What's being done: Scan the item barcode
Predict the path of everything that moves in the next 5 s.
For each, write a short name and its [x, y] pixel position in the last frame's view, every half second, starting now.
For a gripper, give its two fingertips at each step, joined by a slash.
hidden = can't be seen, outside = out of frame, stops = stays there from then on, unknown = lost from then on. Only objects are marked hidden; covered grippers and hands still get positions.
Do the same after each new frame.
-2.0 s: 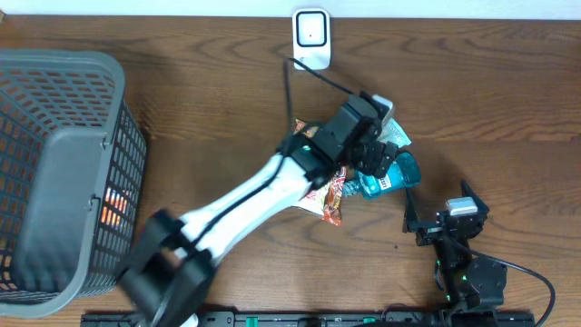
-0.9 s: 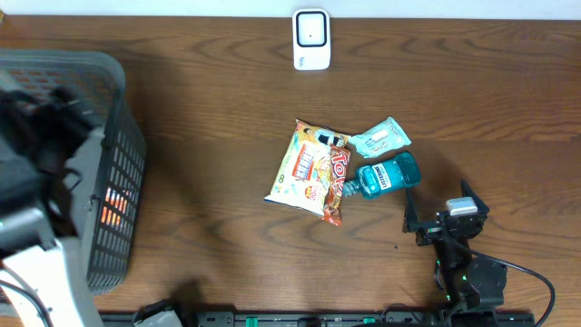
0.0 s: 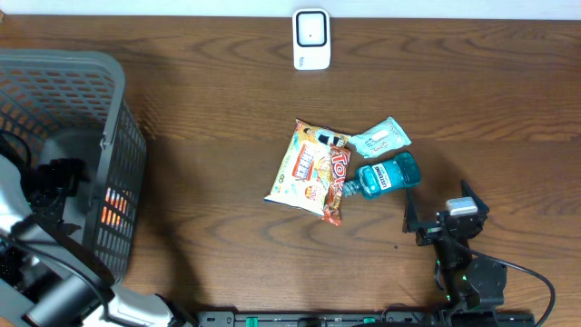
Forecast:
small orange tissue pack: [113, 207] [113, 208] [114, 210] [115, 210] [94, 189] [85, 162] [155, 143] [240, 133] [291, 141] [342, 149] [372, 161]
robot's left gripper: [80, 227]/[88, 183] [93, 221]/[104, 179] [99, 233]/[110, 193] [110, 228]/[119, 191] [103, 212]/[109, 192] [46, 171]/[50, 144] [142, 138]/[155, 117] [231, 125]/[249, 112] [297, 140]/[314, 130] [330, 152]/[341, 135] [363, 161]/[372, 142]

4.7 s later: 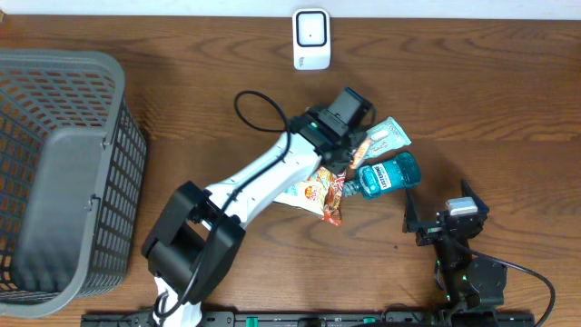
small orange tissue pack: [360, 152] [379, 165] stops
robot's left gripper: [344, 156]/[355, 138] [368, 166]/[376, 146] [361, 177]/[380, 140] [322, 104]/[361, 82] [232, 11]/[298, 1] [213, 15]/[278, 32] [216, 19]/[277, 39] [154, 57]/[228, 69] [74, 99]/[153, 97] [54, 156]/[135, 161] [56, 218]/[144, 239]
robot's right gripper: [408, 189]/[458, 181] [408, 189]/[458, 181] [408, 189]/[458, 181] [408, 189]/[458, 181] [408, 189]/[458, 181] [408, 189]/[458, 181] [408, 189]/[458, 181] [408, 189]/[458, 181] [408, 188]/[455, 183] [383, 201]/[413, 190] [362, 232]/[380, 208]

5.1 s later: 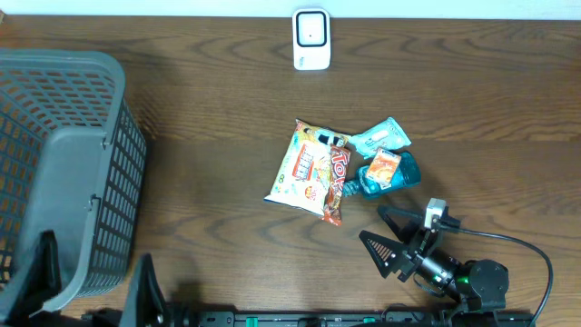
small orange tissue pack: [383, 167] [383, 167] [383, 167] [383, 167] [383, 167] [383, 167] [383, 167] [374, 166] [366, 165] [355, 179] [344, 204]
robot's left gripper: [57, 226]/[145, 248] [57, 287]/[146, 322] [59, 285]/[148, 320] [61, 284]/[148, 318] [62, 283]/[149, 318] [62, 283]/[149, 318] [63, 283]/[149, 318] [63, 283]/[149, 317] [63, 282]/[149, 317] [64, 282]/[149, 316] [44, 285]/[132, 312]
robot's right gripper: [362, 233]/[378, 210] [378, 208]/[390, 203] [393, 186]/[402, 204] [394, 177]/[398, 197] [393, 174]/[396, 192] [391, 173]/[394, 190] [387, 166]/[391, 184] [380, 166]/[380, 168] [371, 162]/[371, 162] [359, 200]/[359, 200] [350, 213]/[350, 213]

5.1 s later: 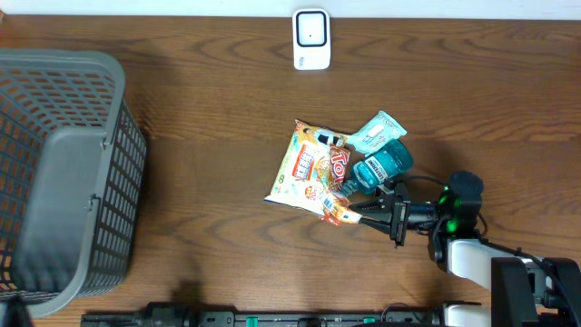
small orange tissue pack: [341, 209] [341, 209] [341, 209] [341, 209] [341, 209] [341, 209] [341, 210] [343, 198] [346, 162] [329, 128] [301, 123]
robot's left gripper: [24, 290]/[114, 313] [33, 242]/[115, 252] [113, 172]/[171, 172] [138, 175]/[189, 173] [157, 183]/[204, 182] [166, 185]/[213, 189] [175, 215]/[218, 217] [177, 232]/[219, 233] stops
robot's right gripper: [350, 213]/[350, 213] [350, 212]/[350, 212] [350, 212]/[350, 212] [350, 214]/[350, 214] [350, 214]/[350, 214] [349, 212]/[349, 212] [349, 213]/[349, 213] [353, 205]/[353, 205] [358, 171]/[358, 171] [339, 125]/[339, 125] [324, 89]/[324, 89]

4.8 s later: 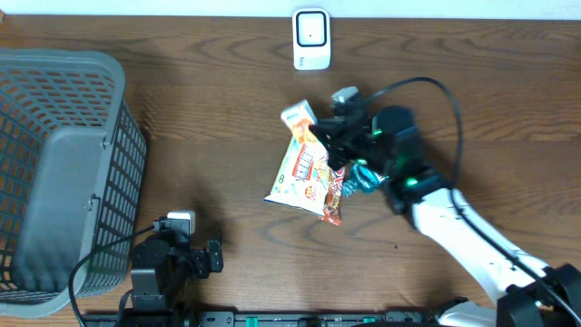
small orange tissue pack: [301, 123] hidden hidden hidden hidden hidden [567, 139] [564, 139] [560, 140] stops
robot's right gripper: [313, 122]/[313, 122] [327, 61]/[327, 61] [316, 24]/[316, 24] [328, 36]/[328, 36] [462, 47]/[462, 47] outside outside outside outside [544, 126]/[544, 126] outside

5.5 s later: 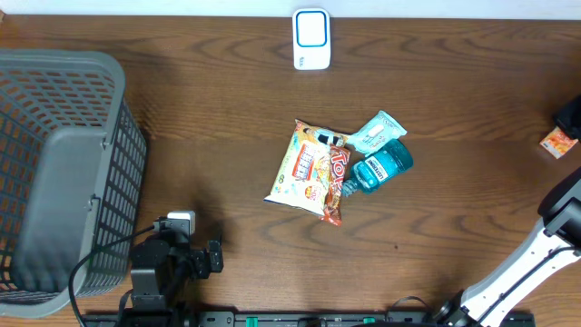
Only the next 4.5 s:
red candy bar: [337, 185] [337, 185] [337, 185] [337, 185] [337, 185] [337, 185] [337, 185] [336, 186] [340, 191] [343, 197]
robot's right gripper: [568, 123]/[568, 123] [564, 122]/[564, 122] [569, 147]/[569, 147] outside [505, 44]/[505, 44] [365, 44]/[418, 50] [301, 136]/[335, 133] [322, 158]/[349, 156] [333, 164]/[348, 165] [348, 170]/[348, 170]

